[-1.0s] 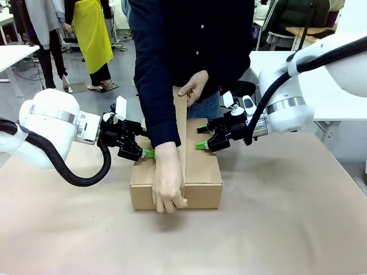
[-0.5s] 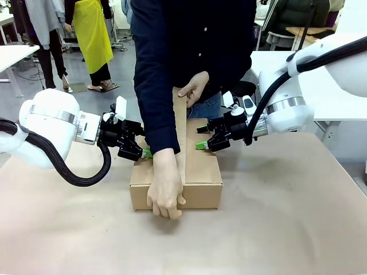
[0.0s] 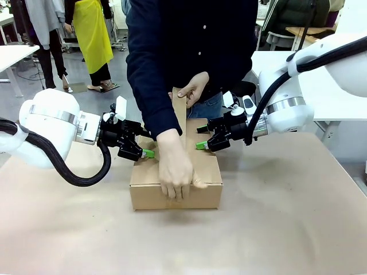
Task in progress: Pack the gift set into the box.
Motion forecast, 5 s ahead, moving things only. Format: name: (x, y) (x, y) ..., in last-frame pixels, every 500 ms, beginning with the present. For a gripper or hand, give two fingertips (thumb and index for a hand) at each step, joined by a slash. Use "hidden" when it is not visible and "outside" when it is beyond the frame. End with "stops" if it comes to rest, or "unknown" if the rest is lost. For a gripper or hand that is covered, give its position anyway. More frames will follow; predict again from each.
hand on the left: (206, 186)/(186, 198) (201, 158)/(186, 186) (196, 125)/(184, 156) (194, 116)/(183, 147) (194, 117)/(183, 146) (189, 116)/(180, 139) (183, 115)/(177, 130) (177, 115)/(173, 123) outside outside outside
hand on the right: (178, 96)/(170, 95) (177, 97)/(167, 95) (178, 101)/(170, 98) (177, 97)/(168, 89) (180, 106)/(175, 108) (188, 112)/(186, 118) (196, 117)/(197, 125) (201, 120)/(204, 130) (204, 123)/(208, 132) (208, 126)/(213, 134) (206, 124)/(211, 133)
robot's left gripper: (155, 156)/(154, 136) (155, 156)/(154, 136) (155, 156)/(154, 136) (155, 156)/(154, 136) (155, 156)/(154, 136) (155, 156)/(154, 136) (155, 156)/(154, 136) (155, 156)/(154, 136) (148, 148)/(149, 127) (68, 125)/(66, 107) (71, 125)/(70, 107)
robot's right gripper: (198, 132)/(197, 146) (198, 132)/(197, 146) (198, 132)/(197, 146) (198, 132)/(197, 146) (198, 132)/(197, 146) (198, 132)/(197, 146) (198, 132)/(197, 146) (198, 132)/(197, 146) (200, 127)/(201, 141) (268, 102)/(269, 119) (264, 101)/(265, 119)

